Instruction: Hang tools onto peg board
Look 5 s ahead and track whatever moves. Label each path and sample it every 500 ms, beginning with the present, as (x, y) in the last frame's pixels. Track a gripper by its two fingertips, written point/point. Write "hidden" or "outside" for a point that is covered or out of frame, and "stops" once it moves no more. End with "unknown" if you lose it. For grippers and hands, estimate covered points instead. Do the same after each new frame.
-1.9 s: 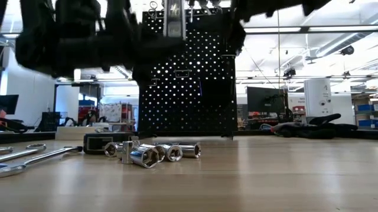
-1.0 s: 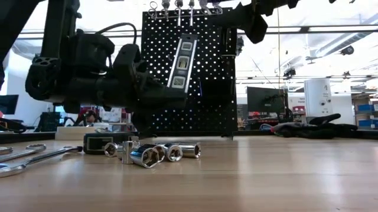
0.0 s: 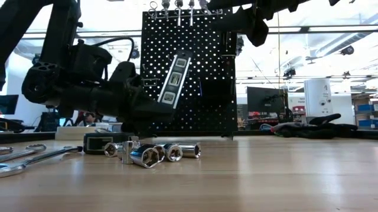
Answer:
black and silver spirit level: (175, 81) (177, 82) (176, 85) (176, 85) (177, 88) (180, 93) (180, 94) (182, 96) (185, 96) stops
robot's left gripper: (170, 115)/(170, 113) (173, 116)/(174, 107) (167, 123)/(169, 108) (160, 128)/(161, 114) (152, 135)/(153, 127) (143, 123)/(142, 116) (140, 114)/(140, 107) (141, 114)/(140, 107) (140, 116)/(139, 109) (135, 123)/(134, 116) (129, 123)/(127, 115)
robot's right gripper: (208, 8)/(211, 26) (208, 6)/(211, 25) (208, 29)/(214, 42) (186, 77)/(193, 77) (179, 63)/(180, 63) (180, 64)/(180, 64) (186, 62)/(186, 62) (187, 63)/(187, 63) (191, 66)/(191, 66) (191, 64)/(191, 64) (200, 35)/(200, 35)

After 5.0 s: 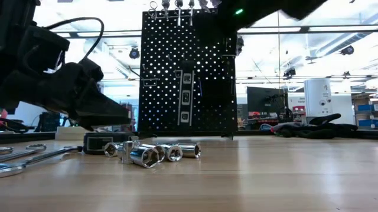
black tape measure: (109, 144) (109, 144) (109, 144) (109, 144) (112, 144) (118, 145) (118, 144) (117, 143) (126, 111) (200, 55) (193, 57)
chrome socket: (115, 150) (115, 150) (118, 151) (118, 151) (118, 151) (119, 151) (121, 151) stops
robot's left gripper: (129, 123)/(127, 115) (125, 115)/(116, 108) (101, 135)/(95, 126) (110, 120)/(107, 109) (103, 133)/(101, 126) (122, 123)/(120, 113) (117, 91)/(117, 79) (98, 71)/(99, 59) (94, 63)/(96, 52) (111, 58)/(118, 47) (109, 91)/(117, 83)
robot's right gripper: (200, 35)/(200, 35) (221, 43)/(221, 43) (233, 46)/(233, 46) (237, 70)/(234, 74) (143, 103)/(159, 109) (107, 130)/(137, 132) (106, 146)/(137, 146) (118, 153)/(135, 151) (133, 116)/(148, 113) (204, 63)/(216, 59) (196, 65)/(205, 56)

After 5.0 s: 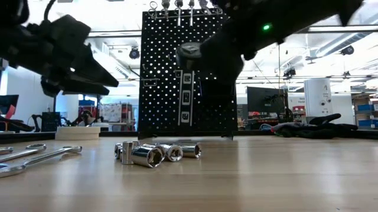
black tape measure: (193, 57) (183, 59) (186, 59) (190, 69) (191, 66) (189, 65) (189, 64) (190, 68) (189, 77) (186, 88) (184, 99)
robot's right gripper: (196, 65)/(205, 56) (187, 66)/(195, 57) (191, 66)/(199, 57) (195, 76)/(203, 66) (196, 73)/(204, 63) (194, 72)/(200, 61) (196, 71)/(203, 59) (196, 73)/(202, 62) (194, 84)/(201, 73) (184, 81)/(200, 71) (181, 52)/(186, 53)

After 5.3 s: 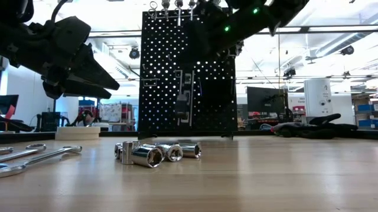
black tape measure: (182, 106) (189, 102) (185, 106) stops
large silver combination wrench: (34, 160) (34, 160) (34, 160) (33, 160) (28, 159) (25, 158) (26, 157) (45, 138) (76, 107) (107, 76) (120, 72)
silver combination wrench: (15, 155) (15, 155) (15, 155) (15, 155) (15, 155) (16, 155) (16, 154) (19, 154) (23, 153) (28, 152) (28, 152)
robot's left gripper: (110, 95)/(117, 87) (113, 92)/(120, 82) (112, 96)/(117, 85) (93, 107)/(91, 87) (59, 146)/(70, 141) (50, 128)/(66, 131) (25, 154)/(44, 159) (56, 165)/(58, 165) (116, 100)/(116, 100) (123, 64)/(123, 64) (128, 58)/(128, 58)
robot's right gripper: (178, 61)/(179, 61) (186, 64)/(186, 64) (187, 62)/(187, 62) (182, 30)/(184, 30) (197, 34)/(198, 36) (224, 48)/(226, 48) (236, 67)/(238, 67) (236, 60)/(237, 60) (237, 55)/(238, 55) (245, 56)/(246, 56) (245, 54)/(246, 55)

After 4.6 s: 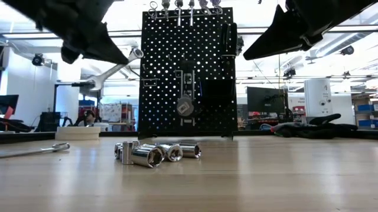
large silver combination wrench: (113, 70) (122, 73) (129, 78) (132, 89) (140, 93) (147, 95) stops
silver combination wrench: (28, 152) (28, 152) (28, 152) (28, 152) (28, 152) (28, 152) (28, 152) (28, 152) (34, 150) (71, 124) (123, 52)
robot's left gripper: (125, 61)/(125, 61) (127, 64)/(127, 64) (135, 70)/(135, 70) (137, 83)/(138, 82) (140, 87)/(146, 79) (123, 110)/(128, 102) (70, 112)/(74, 106) (57, 141)/(59, 142) (67, 149)/(68, 150) (111, 103)/(111, 103) (140, 39)/(140, 39)
robot's right gripper: (246, 57)/(246, 57) (245, 54)/(245, 55) (239, 55)/(240, 55) (239, 55)/(240, 55) (239, 54)/(240, 54) (240, 54)/(240, 54) (239, 53)/(240, 54) (239, 53)/(240, 54) (238, 51)/(239, 52) (221, 44)/(222, 45) (163, 29)/(174, 49)

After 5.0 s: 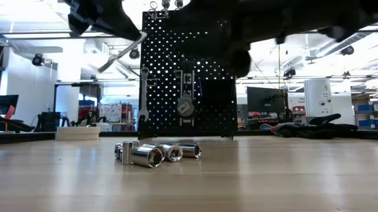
silver combination wrench: (123, 52) (134, 56) (143, 59) (140, 58) (136, 74) (138, 88) (142, 95) hidden (111, 145) stops
robot's left gripper: (140, 39)/(140, 39) (143, 33)/(143, 33) (143, 31)/(143, 31) (125, 26)/(125, 26) (115, 17)/(115, 17) (107, 27)/(107, 27) (104, 37)/(104, 37) (89, 44)/(89, 44) outside outside outside
robot's right gripper: (163, 29)/(174, 49) (135, 35)/(149, 54) (134, 58)/(135, 60) (130, 59)/(131, 59) (122, 75)/(122, 75) (132, 84)/(132, 84) (136, 88)/(138, 90) (108, 73)/(118, 81) (90, 68)/(99, 75) (93, 88)/(102, 92) (93, 85)/(102, 90)

